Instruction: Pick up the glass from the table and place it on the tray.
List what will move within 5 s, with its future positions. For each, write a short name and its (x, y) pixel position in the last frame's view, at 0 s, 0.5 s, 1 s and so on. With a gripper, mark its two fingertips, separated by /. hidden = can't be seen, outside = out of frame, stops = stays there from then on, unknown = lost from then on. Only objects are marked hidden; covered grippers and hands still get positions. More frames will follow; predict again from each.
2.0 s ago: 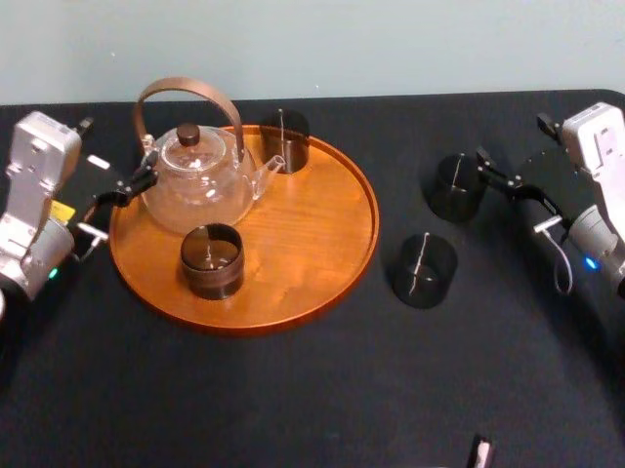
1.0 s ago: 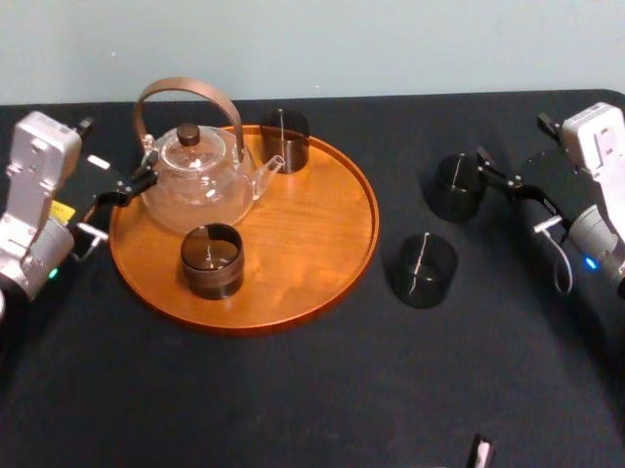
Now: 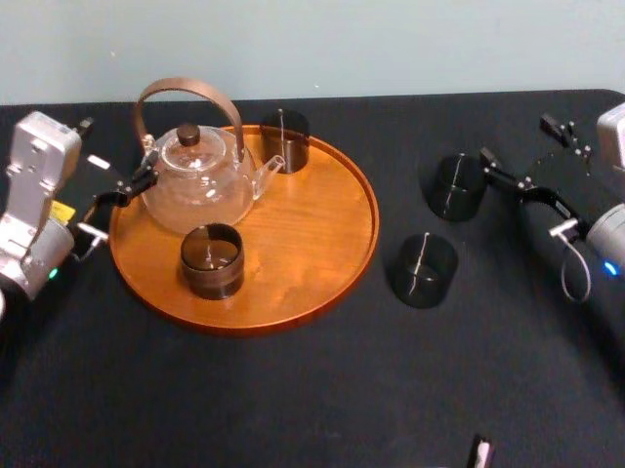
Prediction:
robot's right gripper: (485, 151)/(542, 122) (457, 208)/(508, 175) (437, 255)/(483, 221) (431, 265)/(476, 234) (428, 272)/(471, 242) (421, 280)/(463, 250) (412, 285)/(453, 256) (407, 284)/(448, 255) (404, 279)/(444, 250) (397, 271)/(437, 241) (396, 270)/(436, 240)

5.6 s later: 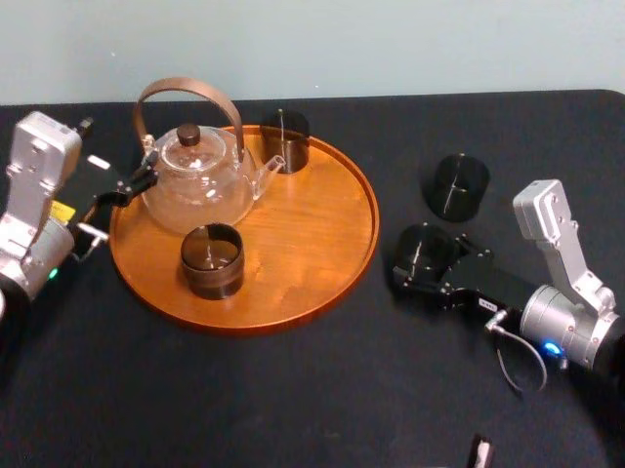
dark tinted glass: (423, 260) (423, 260) (424, 260) (424, 259) (424, 259) (422, 257) (420, 253) (394, 247) (361, 242) (331, 237) (310, 236)
robot's right gripper: (397, 270)/(436, 240) (397, 270)/(436, 240) (398, 268)/(434, 241) (398, 268)/(434, 241) (398, 268)/(434, 241) (397, 269)/(433, 242) (393, 264)/(428, 235) (372, 261)/(406, 228) (333, 257)/(365, 223) (303, 253)/(334, 218) (285, 252)/(315, 216)

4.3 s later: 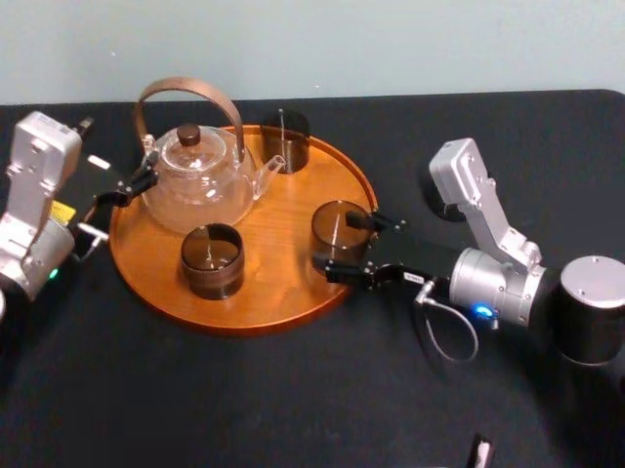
dark tinted glass: (342, 238) (314, 236) (303, 237) (293, 243) (290, 248) (289, 253) stops
robot's right gripper: (315, 254)/(347, 219) (290, 253)/(320, 217) (279, 254)/(309, 217) (270, 259)/(299, 224) (267, 264)/(295, 229) (267, 265)/(296, 228) (267, 265)/(298, 227) (280, 277)/(311, 239) (313, 280)/(347, 242) (369, 265)/(407, 232) (421, 240)/(463, 215)

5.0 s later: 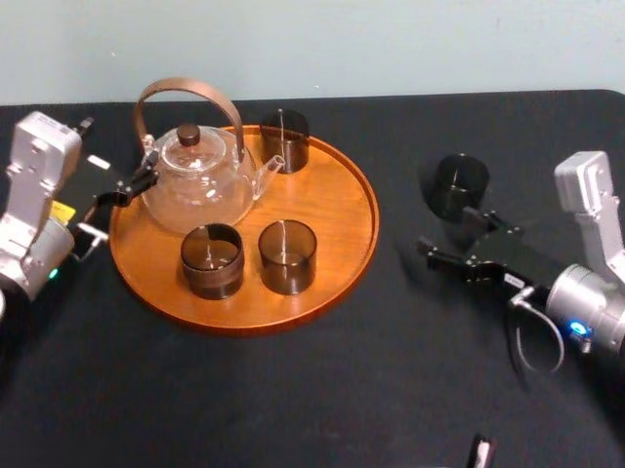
dark tinted glass: (459, 187) (459, 187) (459, 187) (459, 186) (460, 182) (461, 177) (462, 175) stops
robot's right gripper: (421, 240)/(463, 215) (459, 225)/(504, 206) (464, 223)/(509, 204) (461, 203)/(505, 184) (452, 195)/(494, 177) (441, 183)/(482, 164) (439, 180)/(479, 161) stops

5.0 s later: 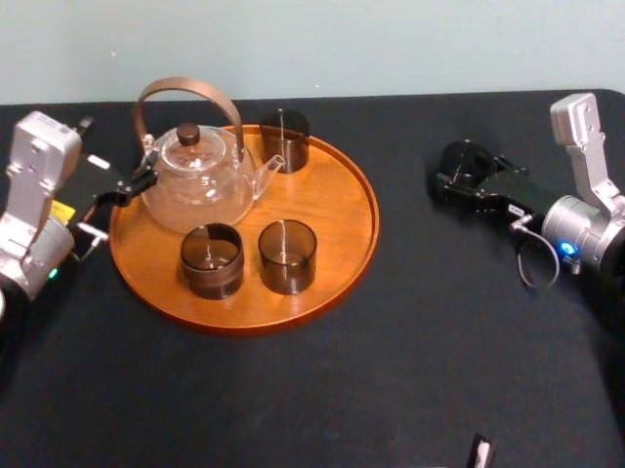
dark tinted glass: (464, 173) (461, 171) (442, 160) (393, 154) (339, 161) (312, 171) (312, 175) (311, 178) (311, 181) stops
robot's right gripper: (440, 176)/(476, 159) (438, 175)/(473, 157) (420, 167)/(455, 146) (370, 164)/(402, 139) (318, 171)/(348, 143) (292, 182)/(320, 153) (292, 188)/(321, 160) (291, 192)/(320, 164) (291, 197)/(321, 167) (294, 190)/(325, 157) (301, 191)/(334, 156)

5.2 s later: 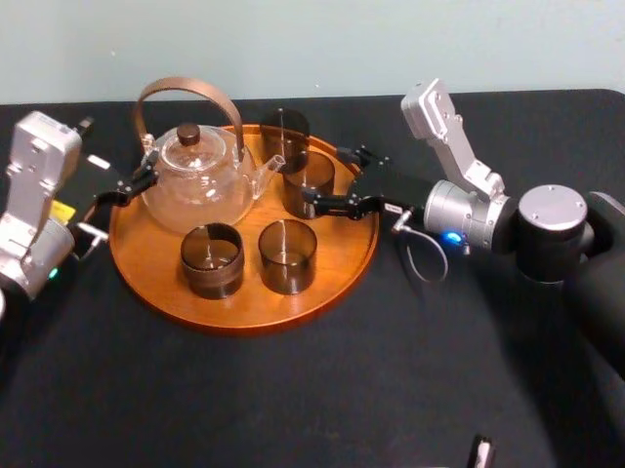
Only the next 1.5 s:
robot's right gripper: (305, 190)/(338, 155) (321, 186)/(357, 150) (378, 182)/(420, 149) (415, 180)/(461, 151)

